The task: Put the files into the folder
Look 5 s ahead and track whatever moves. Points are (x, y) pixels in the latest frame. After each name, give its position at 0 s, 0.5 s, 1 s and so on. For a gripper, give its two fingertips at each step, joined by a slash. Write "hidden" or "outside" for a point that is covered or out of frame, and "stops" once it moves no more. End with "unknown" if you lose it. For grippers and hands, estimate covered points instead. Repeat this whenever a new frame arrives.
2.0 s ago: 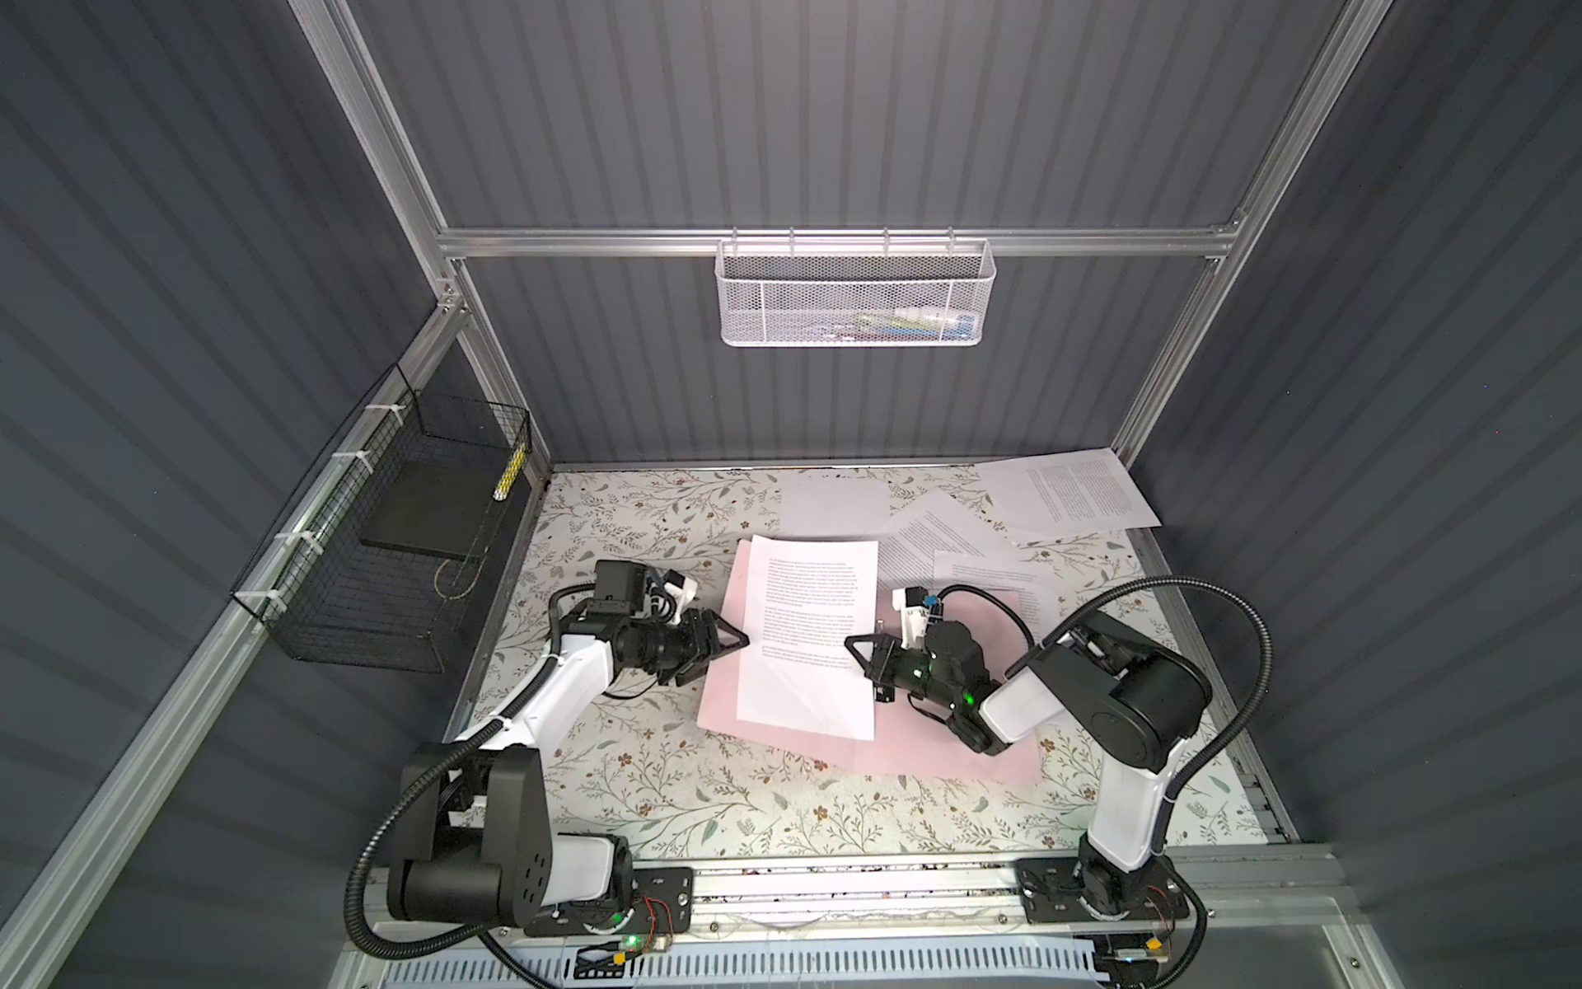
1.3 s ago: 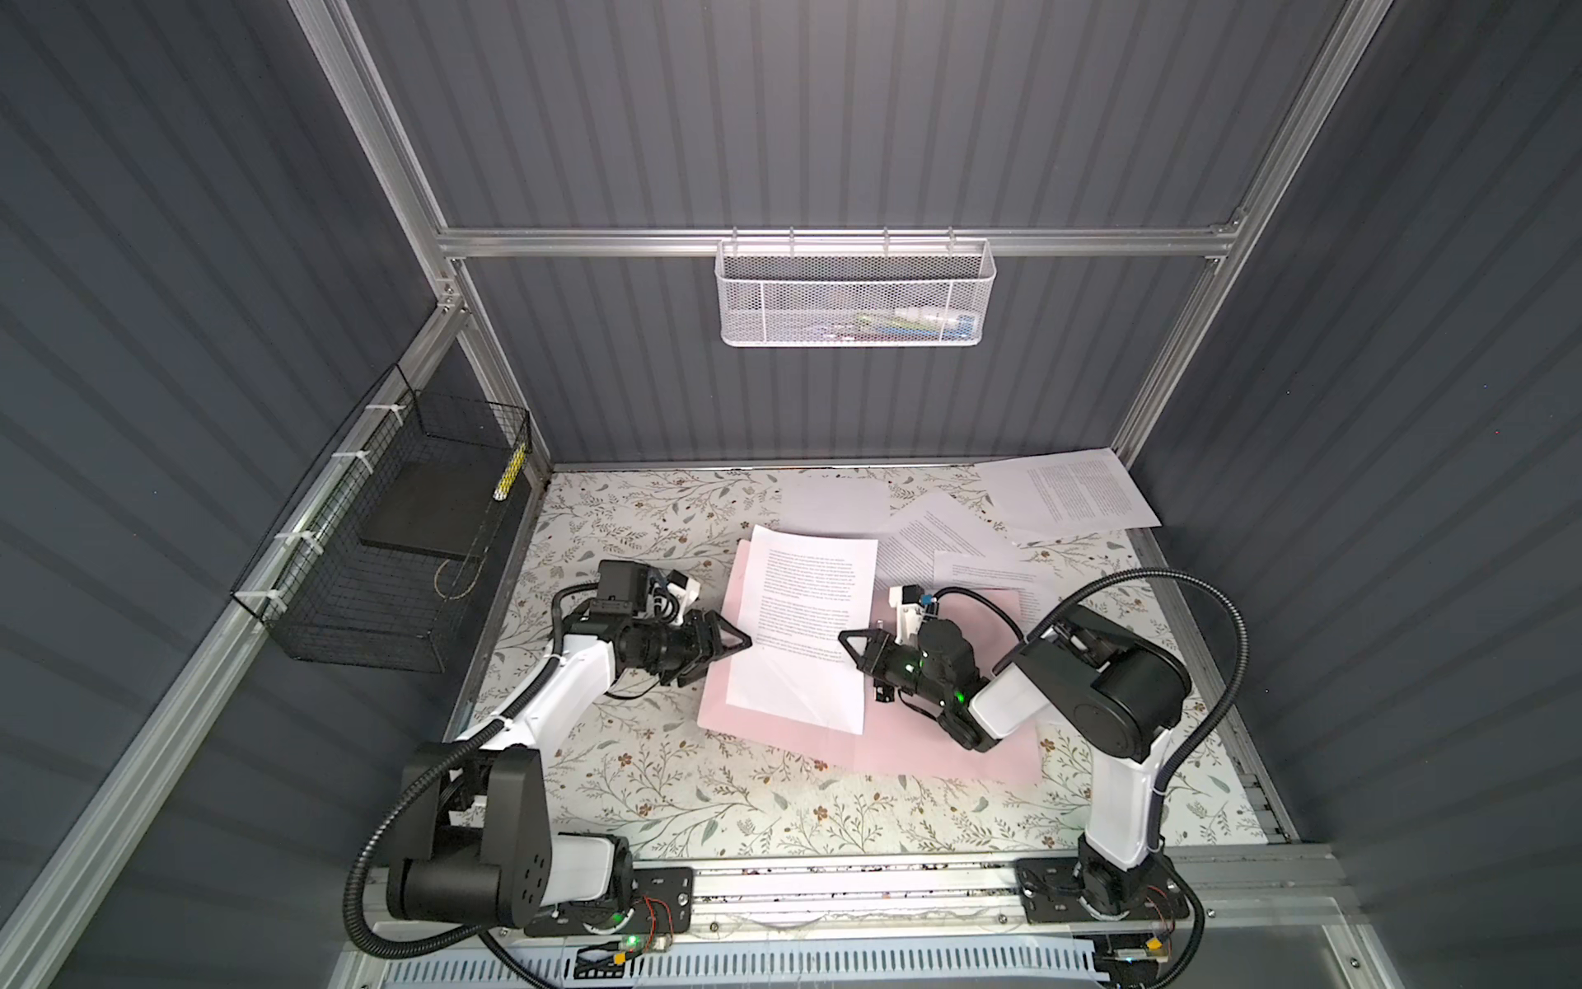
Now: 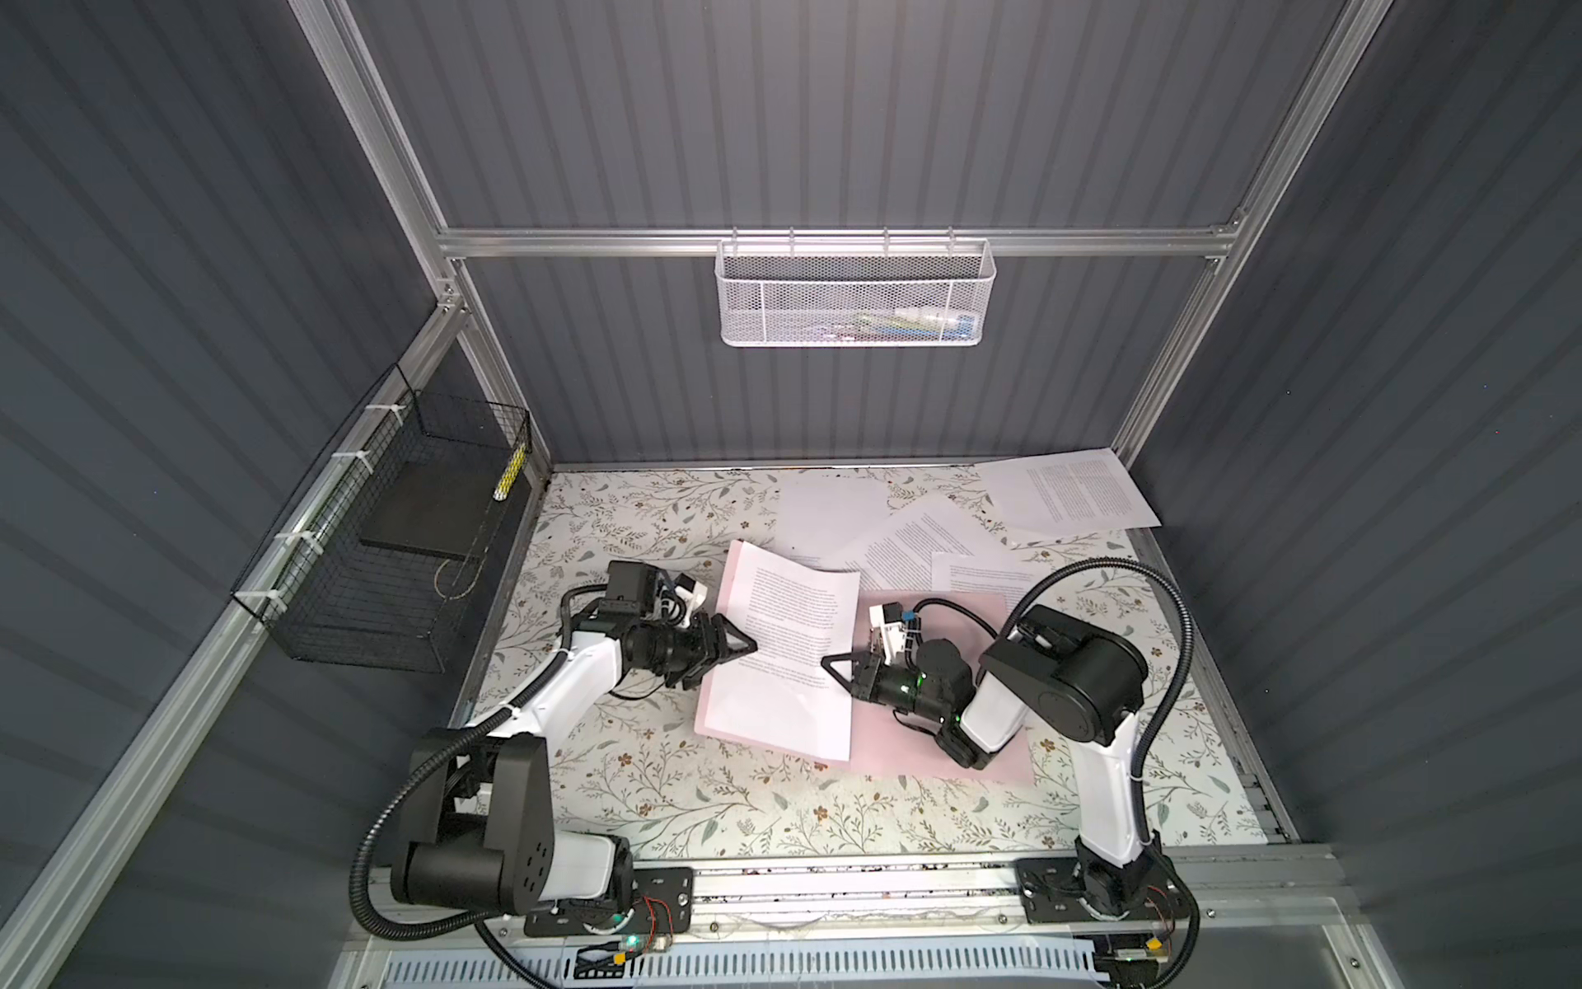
printed paper sheet: (784, 650) (780, 655) (776, 655) (782, 652) (785, 646) (779, 653) (780, 655) (783, 655) (774, 667) (772, 668) (751, 662)
robot's left gripper: (732, 666)/(756, 647) (746, 667)/(778, 643) (750, 665)/(783, 639) (753, 664)/(787, 639) (754, 665)/(787, 640) (755, 667)/(789, 641) (755, 667)/(789, 642) (735, 658)/(776, 631) (665, 595)/(718, 565) (822, 634)/(878, 629) (881, 608)/(935, 599)
robot's right gripper: (824, 663)/(824, 663) (821, 666)/(821, 666) (815, 664)/(815, 664) (819, 661)/(819, 661) (821, 657)/(821, 657) (814, 662)/(814, 662) (815, 669)/(819, 671) (810, 658)/(835, 667) (902, 613)/(941, 627) (976, 638)/(1026, 659) (952, 630)/(998, 648)

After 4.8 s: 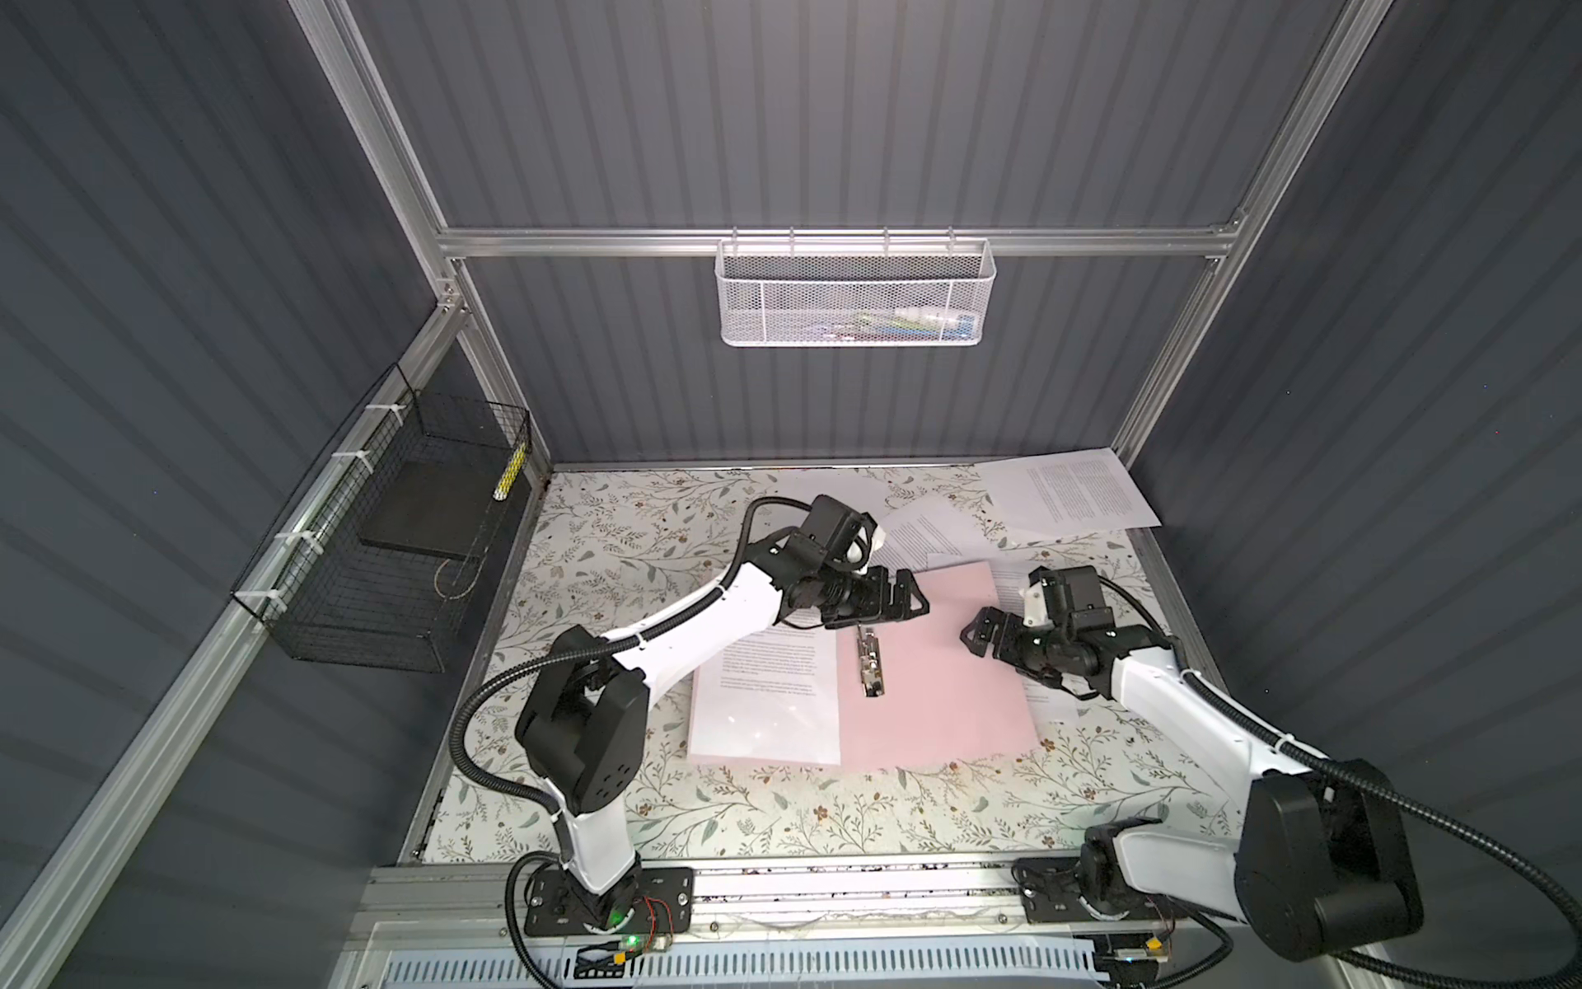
pink folder: (860, 668) (794, 660) stops
printed paper sheet: (769, 668) (717, 650) (714, 650) (705, 637) stops
printed paper sheet: (1001, 635) (1001, 635) (1001, 635) (1001, 635) (1001, 635) (1001, 638) (1001, 645) (1001, 656) (1000, 661) (1010, 664) (1033, 640)
robot's left gripper: (873, 616)/(926, 609) (848, 615)/(902, 603) (861, 636)/(915, 627) (936, 636)/(986, 628) (955, 648)/(1000, 636) stops
robot's right gripper: (964, 633)/(1013, 653) (884, 653)/(929, 665) (948, 606)/(993, 629) (1029, 606)/(1069, 642) (1031, 528)/(1068, 560) (1005, 531)/(1045, 556) (984, 562)/(1025, 585) (1009, 581)/(1036, 618) (1014, 606)/(1029, 647) (1028, 627)/(1043, 657) (1044, 653)/(1044, 653)

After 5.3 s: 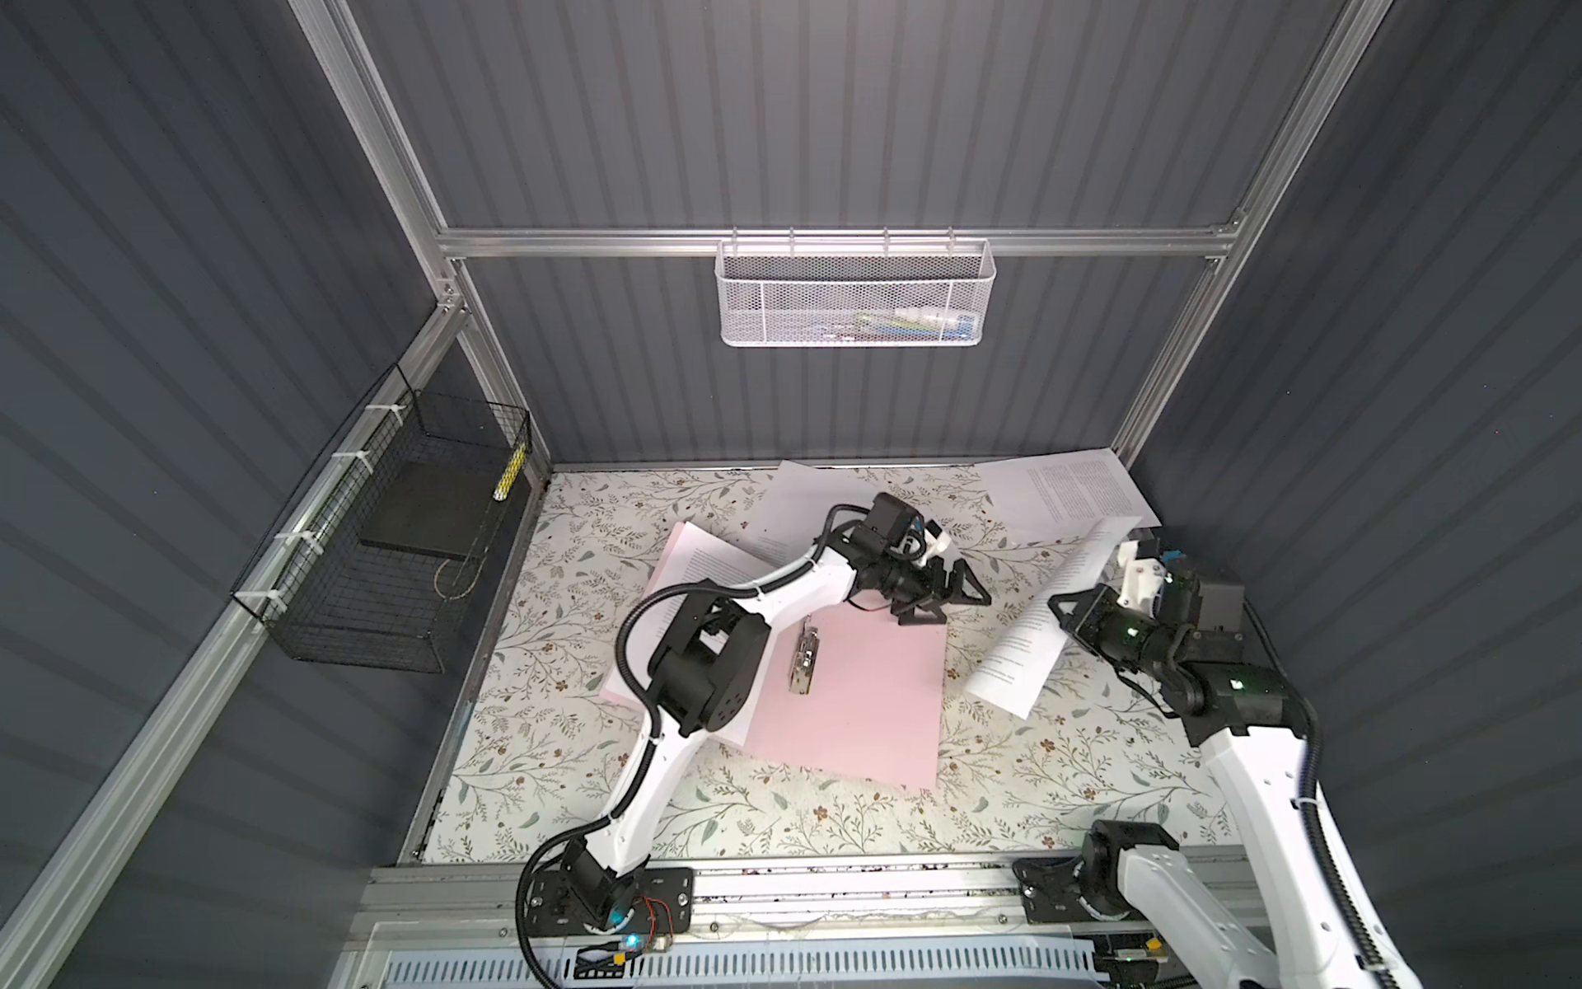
printed paper sheet: (1053, 616) (960, 574) (881, 560) (860, 653) stops
robot's left gripper: (946, 617)/(988, 599) (826, 525)/(872, 506) (723, 556)/(773, 534) (710, 579)/(760, 556) (713, 580)/(763, 556) stops
robot's right gripper: (1051, 600)/(1051, 600) (934, 550)/(934, 550) (891, 548)/(892, 548) (893, 637)/(893, 637) (904, 658)/(904, 658) (900, 657)/(900, 657) (895, 655)/(895, 655) (895, 652)/(895, 652) (892, 648)/(892, 648) stops

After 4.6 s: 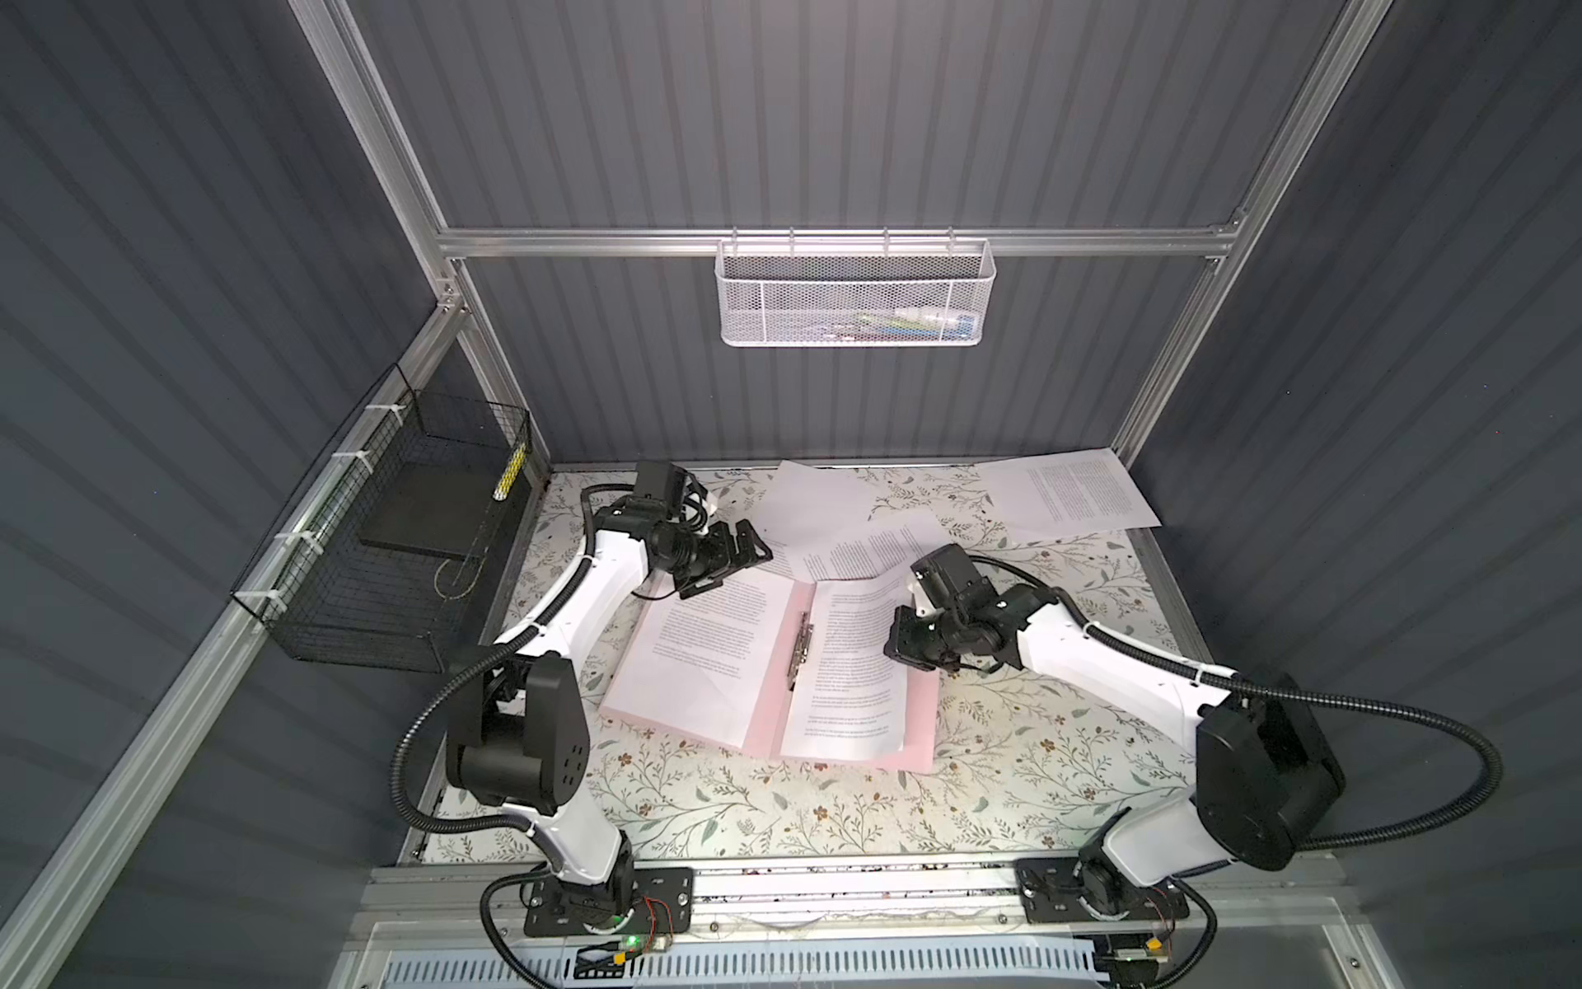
printed paper sheet: (882, 559) (882, 559) (882, 559) (882, 559) (887, 568) (898, 578) (911, 584) (925, 591) (966, 623) (1002, 692) (1012, 710)
printed paper sheet: (808, 522) (808, 522) (808, 522) (808, 522) (816, 522) (826, 522) (834, 523) (843, 524) stops
robot's left gripper: (723, 580)/(770, 556) (725, 579)/(771, 555) (731, 579)/(776, 554) (762, 575)/(803, 549) (769, 573)/(811, 547) (776, 532)/(819, 509) (818, 561)/(866, 546) (824, 580)/(873, 565) (830, 550)/(880, 535) (869, 572)/(923, 566) (988, 686)/(1053, 707)
robot's right gripper: (884, 647)/(887, 648) (886, 637)/(905, 644) (919, 596)/(969, 615) (930, 526)/(968, 553) (915, 529)/(944, 563) (979, 576)/(1006, 618) (998, 602)/(1031, 641) (931, 529)/(957, 563) (967, 553)/(986, 593) (1018, 652)/(1035, 699) (1062, 621)/(1097, 666)

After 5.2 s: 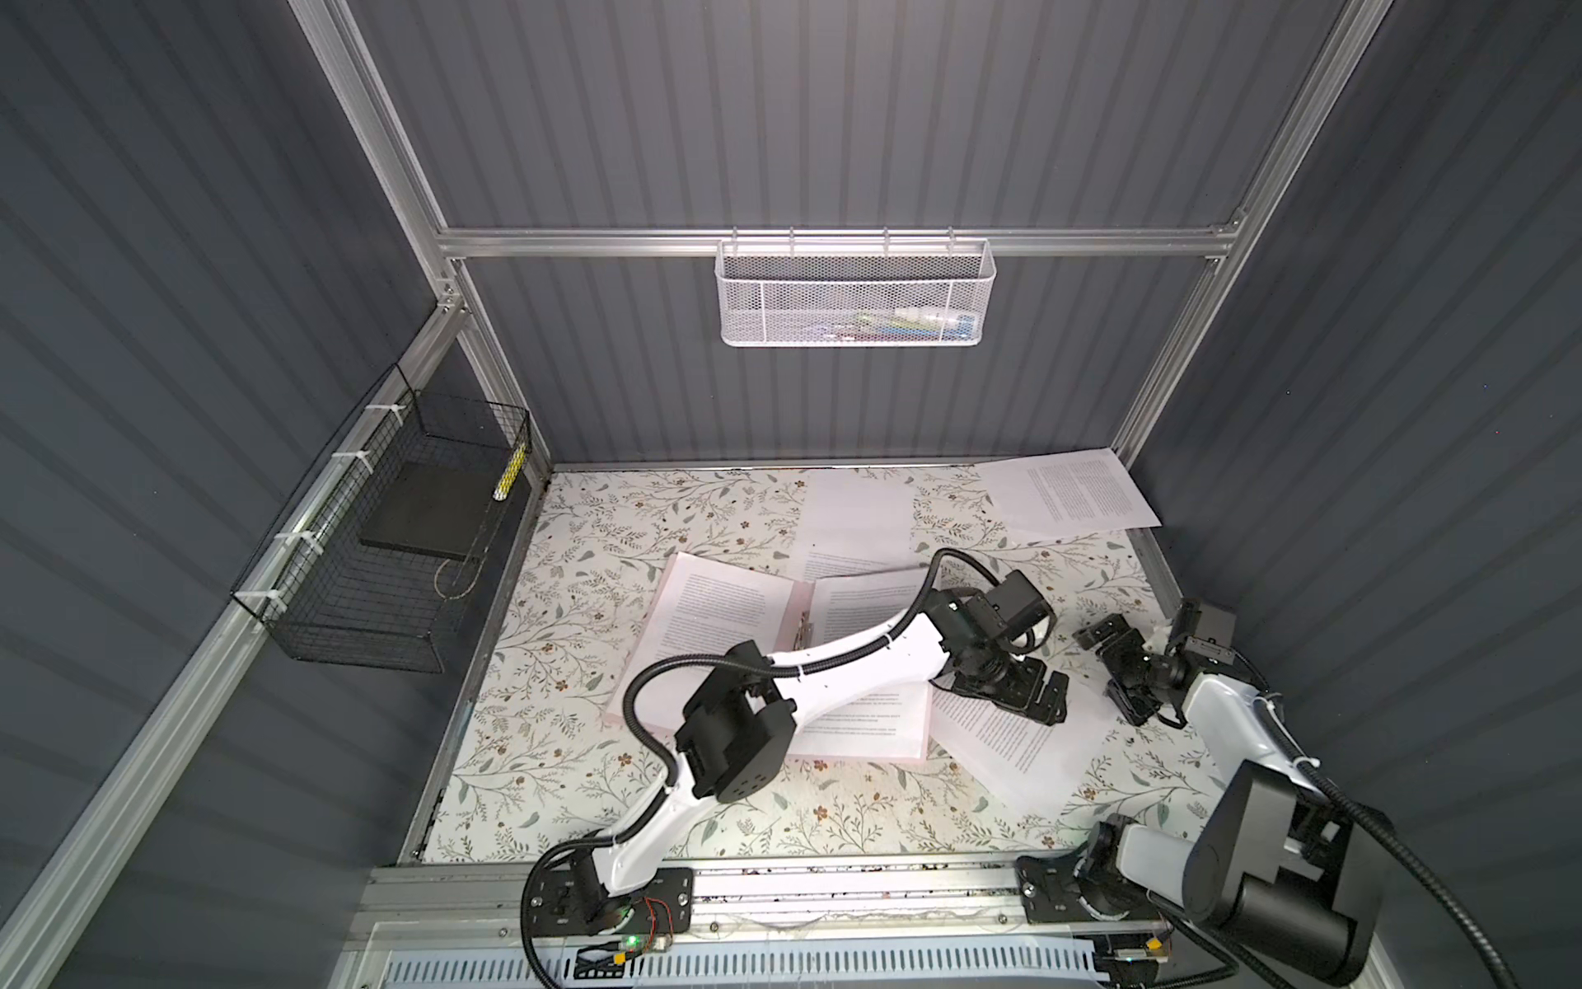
robot's left gripper: (997, 693)/(1061, 714) (983, 701)/(1044, 723) (973, 692)/(1031, 717) stops
robot's right gripper: (1080, 632)/(1112, 681) (1087, 636)/(1119, 685) (1081, 635)/(1113, 683) (1087, 656)/(1126, 705) (1066, 655)/(1108, 702) (1029, 657)/(1060, 704) (1028, 662)/(1049, 712) (1036, 677)/(1052, 714) (1046, 679)/(1073, 732) (1059, 698)/(1089, 756) (1065, 709)/(1085, 751)

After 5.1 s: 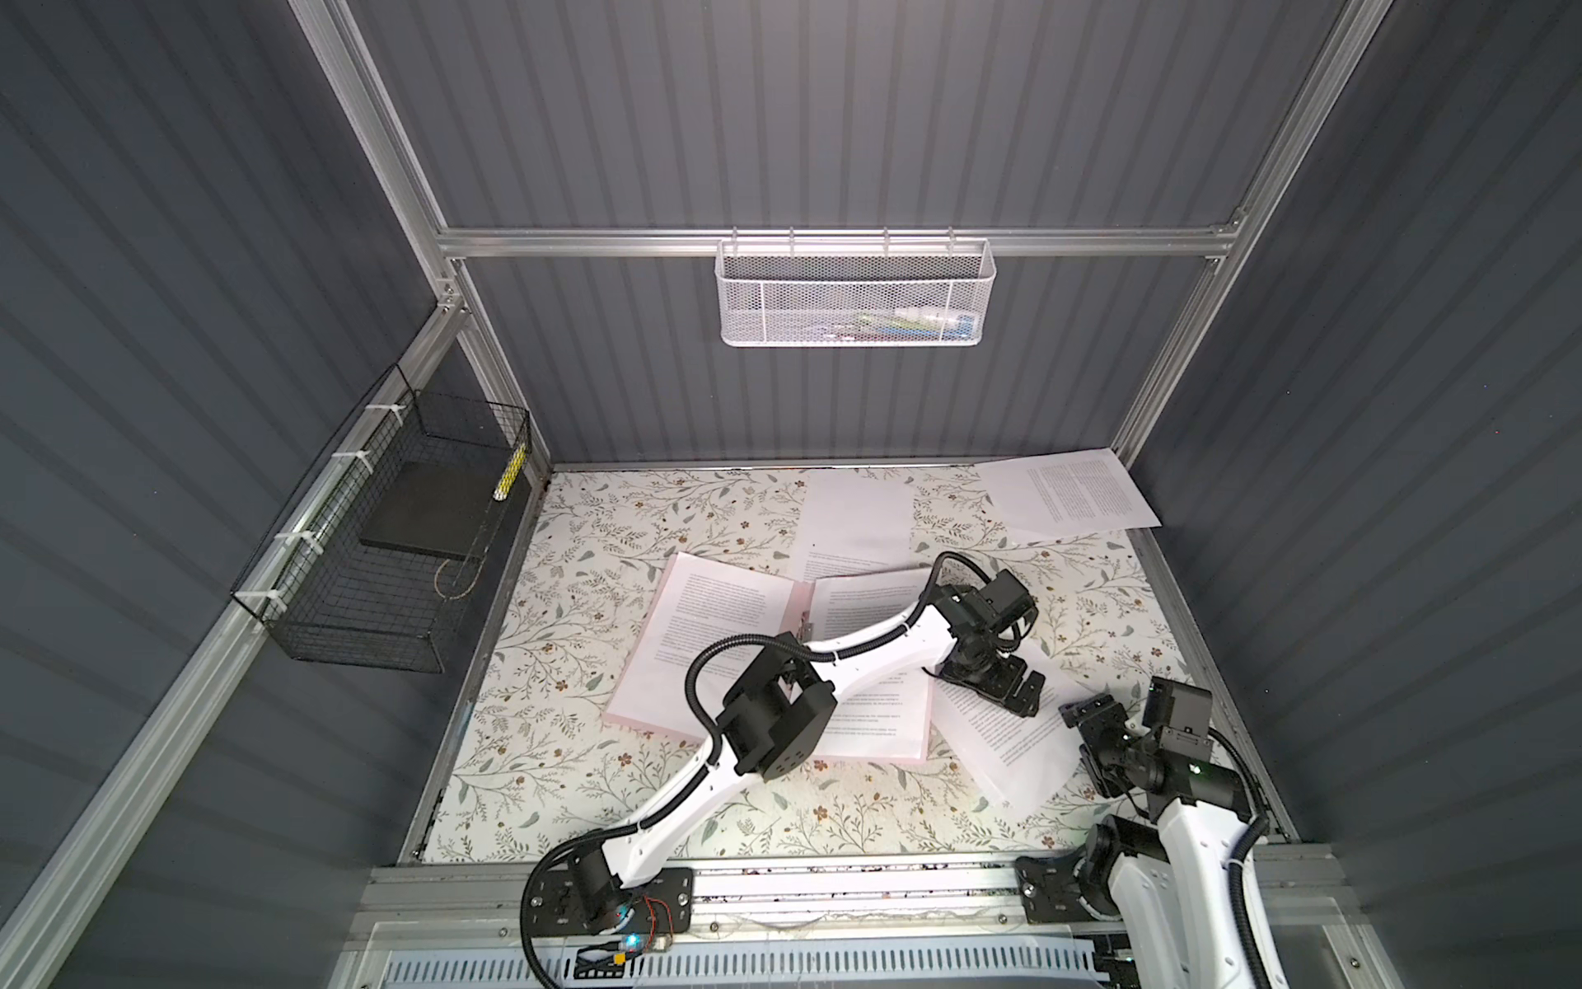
printed paper sheet: (1009, 715) (1009, 709) (1007, 702) (1009, 700) (1008, 698) (1004, 691) (1001, 685) (998, 686) (995, 692) (989, 690) (986, 674)
robot's left gripper: (979, 686)/(1034, 712) (980, 688)/(1035, 712) (980, 688)/(1035, 712) (980, 688)/(1035, 711) (977, 683)/(1032, 705) (968, 673)/(1022, 693) (967, 672)/(1021, 692) (967, 671)/(1021, 690) (968, 672)/(1022, 691) (974, 672)/(1027, 690) (979, 664)/(1031, 679)
robot's right gripper: (1066, 705)/(1086, 746) (1066, 691)/(1088, 732) (1062, 661)/(1084, 698) (1067, 642)/(1095, 678) (1083, 611)/(1118, 648) (1059, 595)/(1093, 626) (1032, 614)/(1067, 644) (1031, 615)/(1058, 651) (1036, 655)/(1058, 695) (1030, 682)/(1045, 726) (1027, 655)/(1045, 698)

